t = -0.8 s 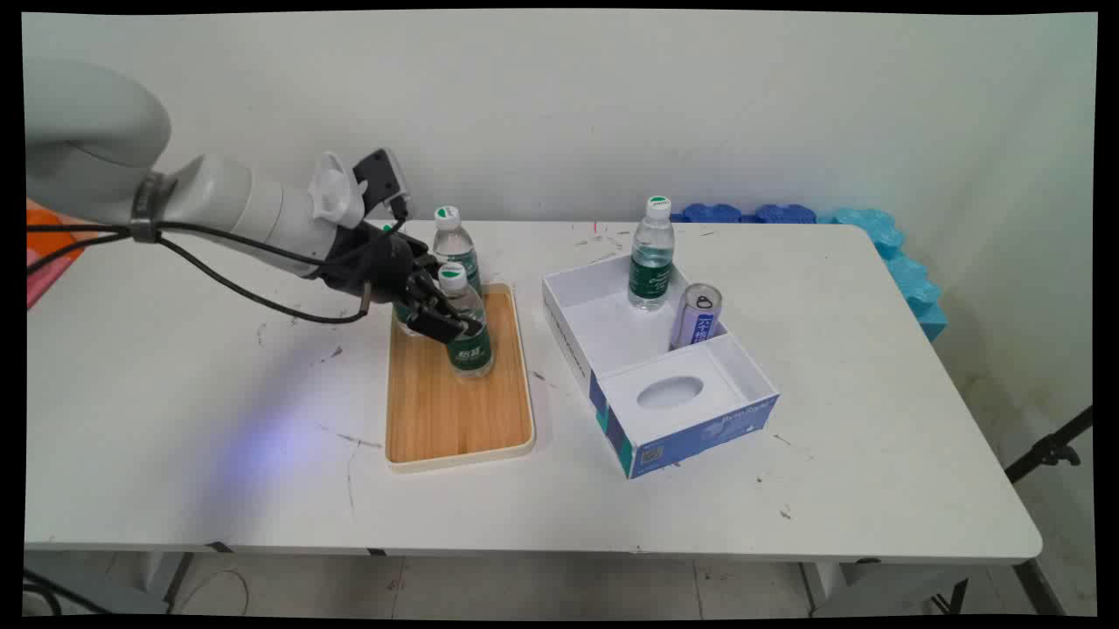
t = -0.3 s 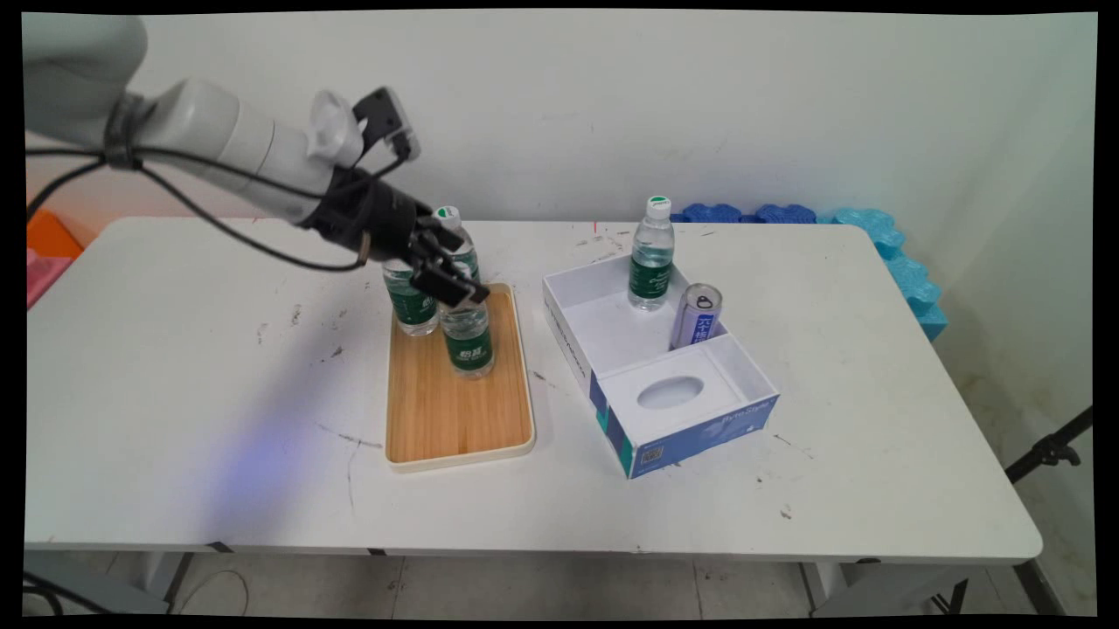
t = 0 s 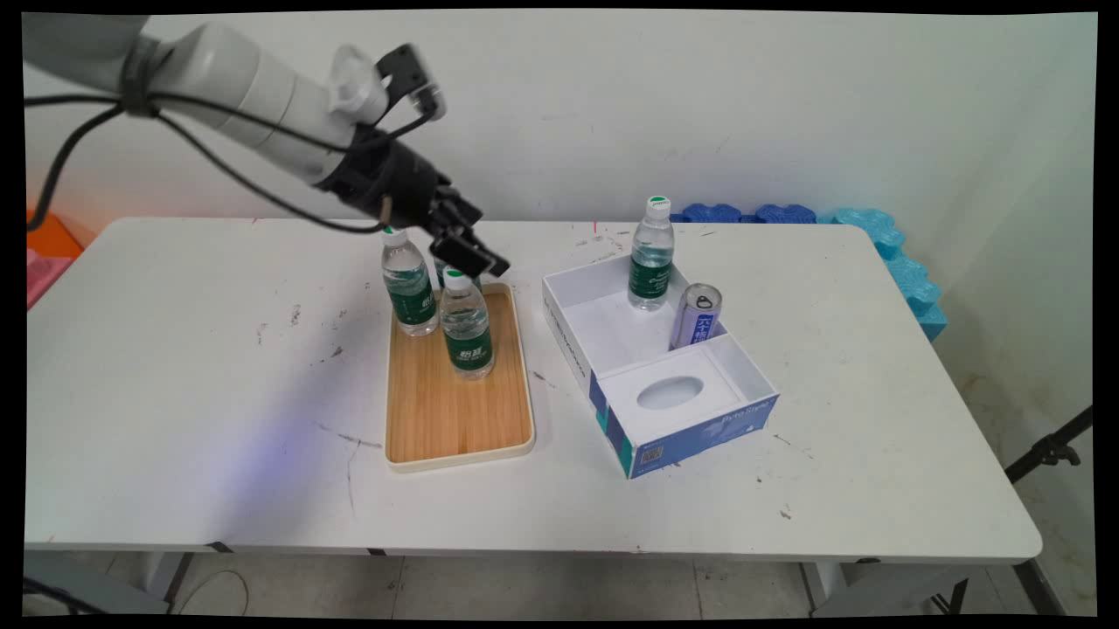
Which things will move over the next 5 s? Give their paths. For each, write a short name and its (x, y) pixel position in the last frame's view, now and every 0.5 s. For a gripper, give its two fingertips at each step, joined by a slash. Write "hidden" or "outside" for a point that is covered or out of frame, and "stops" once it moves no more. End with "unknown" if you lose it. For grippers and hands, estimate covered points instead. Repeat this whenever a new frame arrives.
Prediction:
water bottle with green label: (652, 255) (652, 255) (652, 255) (652, 255) (652, 255) (655, 255) (658, 254) (657, 238) (626, 232) (563, 258) (490, 293)
black robot gripper: (495, 274)/(504, 259) (555, 259)/(566, 249) (604, 258)/(616, 249) (639, 266)/(651, 251) (661, 273)/(667, 253) (669, 271)/(672, 253) (672, 265)/(675, 249) (673, 249)/(675, 230) (641, 247)/(644, 224) (577, 275)/(583, 248) (501, 312)/(506, 281)

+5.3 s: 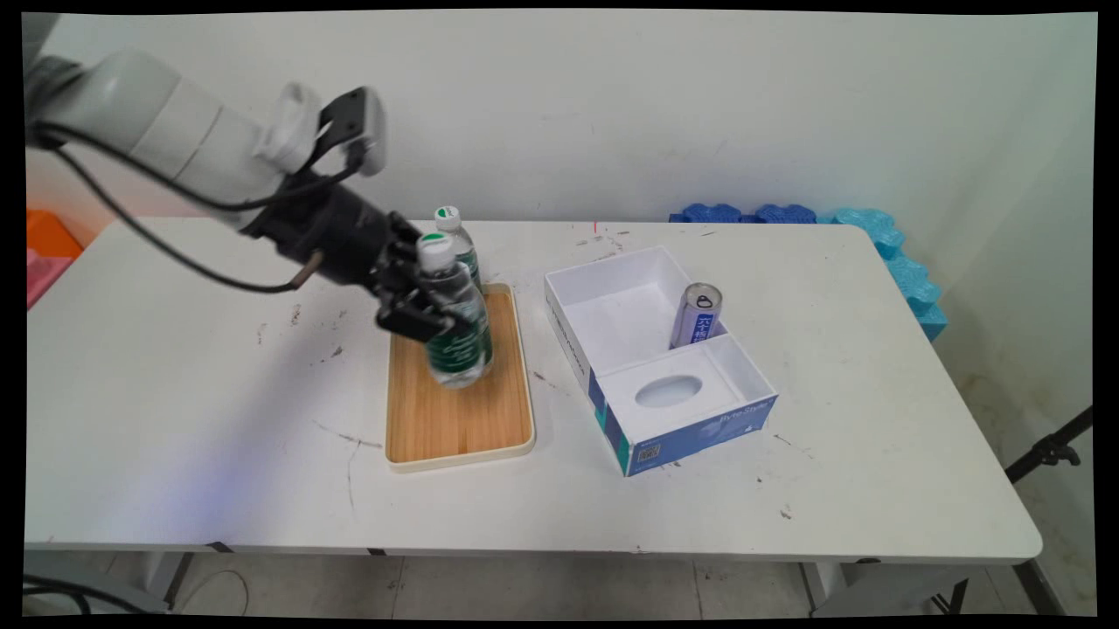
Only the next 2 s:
water bottle with green label: (451, 313) (402, 330) (387, 343) (401, 348) (409, 349)
black robot gripper: (458, 332)/(463, 299) (413, 352)/(416, 317) (400, 364)/(402, 329) (415, 364)/(417, 333) (425, 363)/(425, 334)

